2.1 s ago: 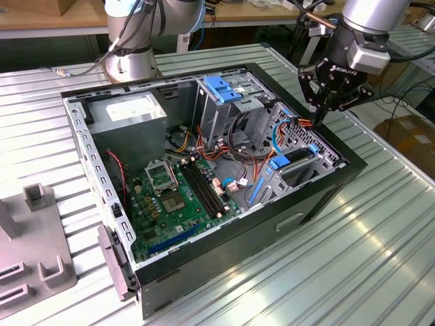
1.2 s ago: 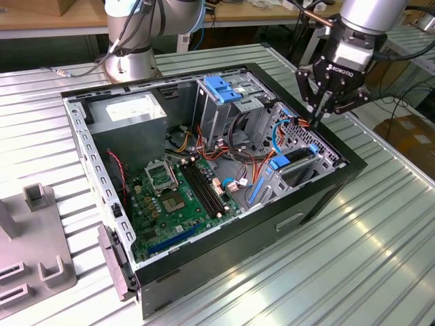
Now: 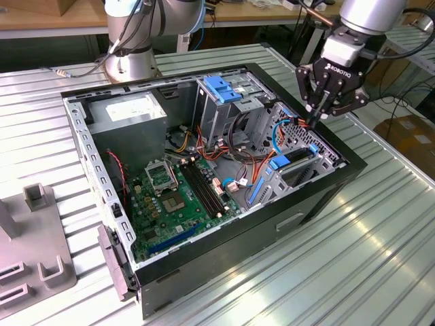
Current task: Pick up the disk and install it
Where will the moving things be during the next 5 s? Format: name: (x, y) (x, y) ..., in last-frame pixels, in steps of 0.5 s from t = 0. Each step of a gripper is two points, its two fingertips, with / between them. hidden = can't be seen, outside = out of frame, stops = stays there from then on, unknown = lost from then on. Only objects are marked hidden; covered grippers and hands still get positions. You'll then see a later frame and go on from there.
gripper: (311, 121)/(314, 123) (310, 121)/(313, 123) (310, 122)/(313, 124) (309, 122)/(312, 124) (309, 122)/(311, 124) (308, 123)/(311, 125) (307, 123)/(309, 126) (306, 124)/(309, 126) (306, 126)/(308, 128) (307, 129)/(309, 131) (306, 132)/(308, 134)

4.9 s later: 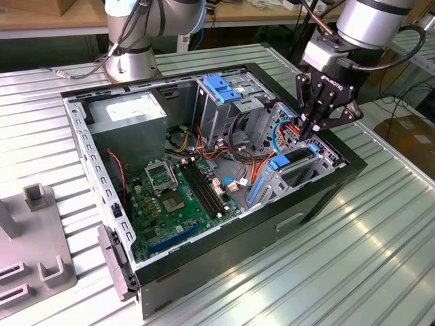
gripper: (306, 132)/(309, 134) (306, 136)/(308, 138) (306, 139)/(309, 141) stops

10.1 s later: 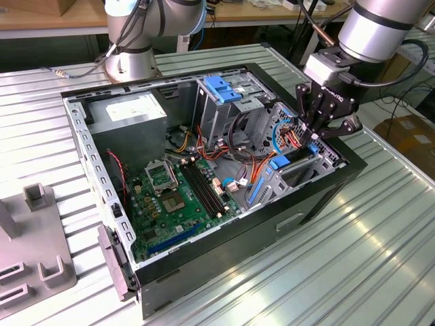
gripper: (307, 141)/(307, 141) (307, 141)/(307, 141) (309, 133)/(309, 133) (308, 122)/(308, 122) (301, 116)/(301, 116) (299, 115)/(299, 115) (297, 113)/(303, 118) (295, 112)/(304, 119) (293, 112)/(302, 118) (292, 116)/(300, 122) (294, 121)/(297, 123)

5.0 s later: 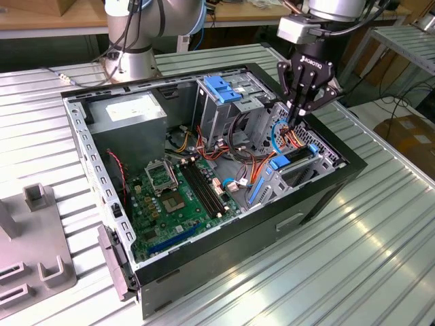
gripper: (294, 121)/(297, 123) (295, 123)/(298, 124) (299, 127)/(301, 129) (303, 135)/(306, 137) (303, 135)/(306, 137) (303, 135)/(306, 137) (303, 135)/(306, 137) (302, 135)/(305, 137) (298, 135)/(301, 137) stops

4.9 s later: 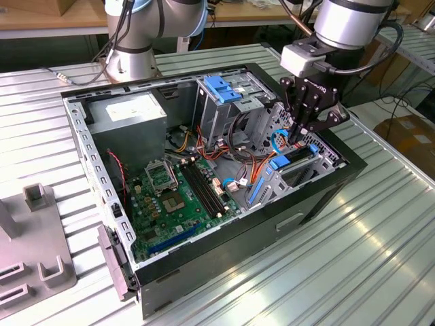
gripper: (296, 136)/(299, 138) (296, 136)/(298, 138) (296, 136)/(298, 138) (296, 137)/(299, 139) (299, 144)/(301, 146) stops

